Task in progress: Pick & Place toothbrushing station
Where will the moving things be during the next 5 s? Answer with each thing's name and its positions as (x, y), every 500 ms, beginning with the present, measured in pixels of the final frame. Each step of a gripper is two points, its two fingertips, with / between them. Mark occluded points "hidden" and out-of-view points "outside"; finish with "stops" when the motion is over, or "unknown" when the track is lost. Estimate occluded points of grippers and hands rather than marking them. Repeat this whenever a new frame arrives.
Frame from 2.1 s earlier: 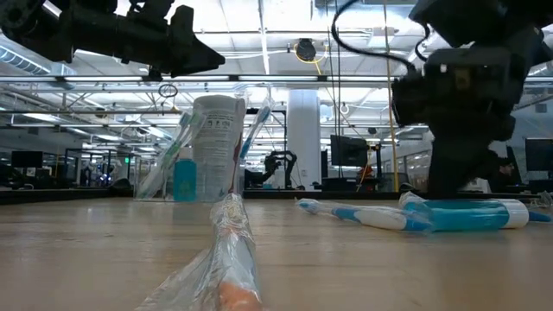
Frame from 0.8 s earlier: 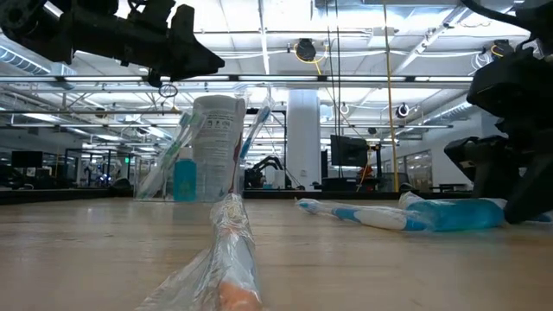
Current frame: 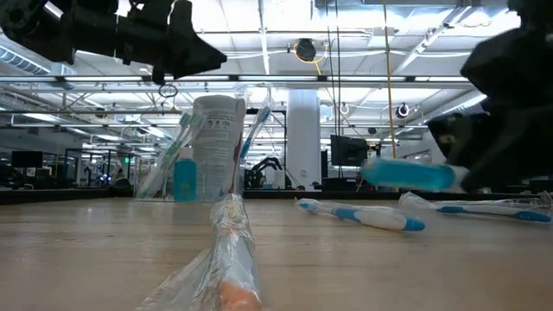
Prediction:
small blue mouthwash bottle: (415, 175) (306, 104) (269, 130) (255, 119) (252, 117) (252, 118) (252, 119) (249, 116) (233, 102) (215, 91) (201, 91)
robot's left gripper: (222, 62)/(227, 56) (228, 8)/outside (248, 53)/(247, 41) (267, 90)/(270, 76) (270, 94)/(273, 79) (279, 107)/(283, 94) (278, 107)/(281, 101) (276, 110)/(279, 104) (265, 101)/(267, 95) (226, 56)/(229, 52) (209, 78)/(214, 74)
robot's right gripper: (453, 182)/(437, 180) (319, 83)/(313, 73) (295, 120)/(288, 109) (279, 106)/(273, 93) (279, 107)/(273, 95) (279, 108)/(273, 95) (279, 108)/(273, 95) (280, 110)/(272, 94) (283, 105)/(277, 90) (291, 103)/(286, 89) (282, 102)/(279, 88)

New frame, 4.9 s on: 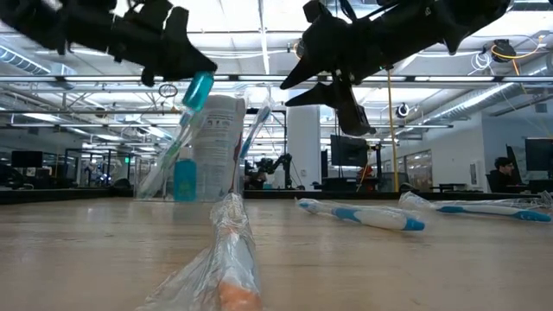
small blue mouthwash bottle: (200, 86) (205, 115) (203, 123) (201, 117) (206, 139) (208, 149) (208, 152) (208, 160) (207, 168) (206, 175) (206, 175)
robot's left gripper: (212, 72)/(217, 67) (214, 98)/(221, 96) (210, 107)/(218, 104) (207, 101)/(215, 99) (214, 122)/(223, 121) (219, 126)/(228, 128) (224, 127)/(232, 129) (230, 134)/(238, 137) (222, 130)/(238, 135) (217, 78)/(231, 79) (200, 45)/(210, 40)
robot's right gripper: (287, 103)/(284, 89) (274, 104)/(272, 91) (273, 103)/(272, 90) (272, 100)/(270, 87) (272, 99)/(270, 87) (272, 99)/(270, 87) (272, 99)/(270, 87) (272, 99)/(270, 87) (272, 99)/(270, 87) (267, 98)/(268, 86) (254, 85)/(262, 87)

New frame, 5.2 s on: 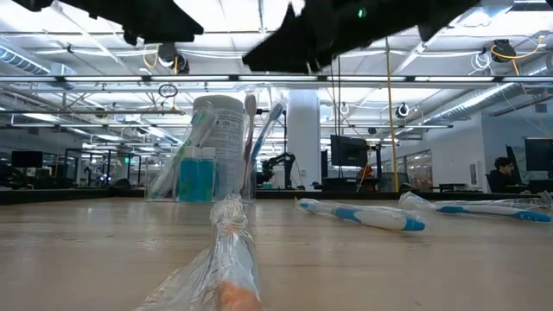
wrapped blue and white toothbrush: (361, 214) (363, 214) (369, 214) (363, 206) (312, 107) (286, 49) (283, 52) (282, 54) (282, 59) (280, 68) (265, 68)
robot's left gripper: (195, 37)/(204, 30) (194, 38)/(203, 34) (194, 43)/(204, 38) (194, 43)/(204, 38) (194, 43)/(204, 40) (212, 32)/(210, 23) (252, 31)/(250, 16) (259, 38)/(258, 22) (259, 34)/(259, 30) (258, 45)/(258, 44) (252, 48)/(252, 48)
robot's right gripper: (246, 62)/(252, 68) (296, 161)/(308, 167) (301, 219)/(315, 217) (294, 213)/(297, 213) (247, 81)/(248, 82) (248, 9)/(248, 11) (245, 15)/(245, 18) (245, 13)/(245, 17) (245, 18)/(246, 21) (244, 21)/(248, 34) (268, 46)/(277, 56)

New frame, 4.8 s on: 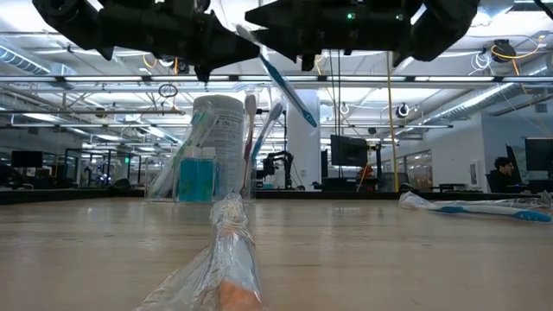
wrapped blue and white toothbrush: (278, 76) (245, 57) (215, 85) (219, 131) (224, 144) (218, 146) stops
robot's left gripper: (258, 51)/(258, 50) (228, 30)/(228, 28) (207, 59)/(207, 58) (219, 108)/(219, 108) (221, 128)/(224, 125) (218, 100)/(222, 96) (214, 51)/(213, 40) (183, 42)/(160, 25) (53, 138)/(20, 100) outside outside
robot's right gripper: (247, 18)/(252, 35) (303, 48)/(311, 60) (317, 47)/(324, 63) (317, 46)/(324, 63) (317, 49)/(324, 64) (317, 54)/(324, 66) (320, 74)/(326, 83) (320, 73)/(326, 82) (318, 68)/(326, 78) (319, 72)/(328, 80) (323, 73)/(332, 81)

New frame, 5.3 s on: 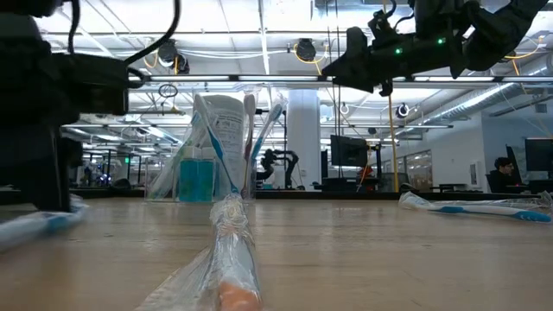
wrapped blue and white toothbrush: (36, 225) (43, 224) (50, 223) (60, 220) (74, 204) (108, 144) (160, 94) (172, 120) (172, 145) (174, 150) (175, 152)
robot's left gripper: (63, 220)/(52, 207) (128, 152)/(131, 135) (81, 207)/(102, 194) (100, 226)/(120, 218) (136, 217)/(136, 217) (172, 119)/(172, 119) (171, 47)/(171, 47) (193, 79)/(193, 79) (173, 125)/(174, 125) (176, 126)/(180, 125) (181, 108)/(189, 106)
robot's right gripper: (323, 72)/(333, 80) (323, 72)/(333, 80) (323, 72)/(332, 80) (323, 72)/(332, 80) (323, 72)/(332, 80) (323, 72)/(332, 80) (323, 72)/(332, 80) (323, 72)/(332, 80) (323, 72)/(332, 80) (323, 72)/(332, 80) (316, 57)/(322, 67)

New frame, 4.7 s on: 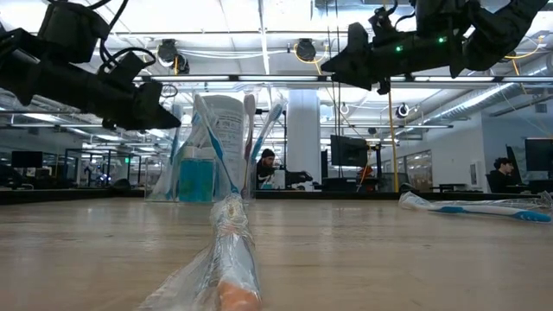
wrapped blue and white toothbrush: (477, 208) (477, 208) (477, 208) (472, 208) (465, 208) (459, 207) (458, 208) (402, 177) (356, 107) (320, 50) (320, 47)
robot's left gripper: (175, 124)/(181, 122) (184, 97)/(194, 95) (198, 67)/(206, 61) (205, 48)/(212, 44) (205, 45)/(212, 42) (205, 45)/(212, 42) (205, 44)/(213, 41) (205, 44)/(213, 40) (217, 34)/(218, 22) (262, 20)/(262, 4) (309, 15)/outside
robot's right gripper: (322, 68)/(331, 77) (314, 50)/(319, 59) (327, 84)/(333, 93) (402, 163)/(414, 169) (429, 202)/(444, 205) (406, 199)/(421, 206) (396, 205)/(402, 208) (348, 152)/(348, 153) (322, 20)/(322, 20) (296, 1)/(296, 1) outside

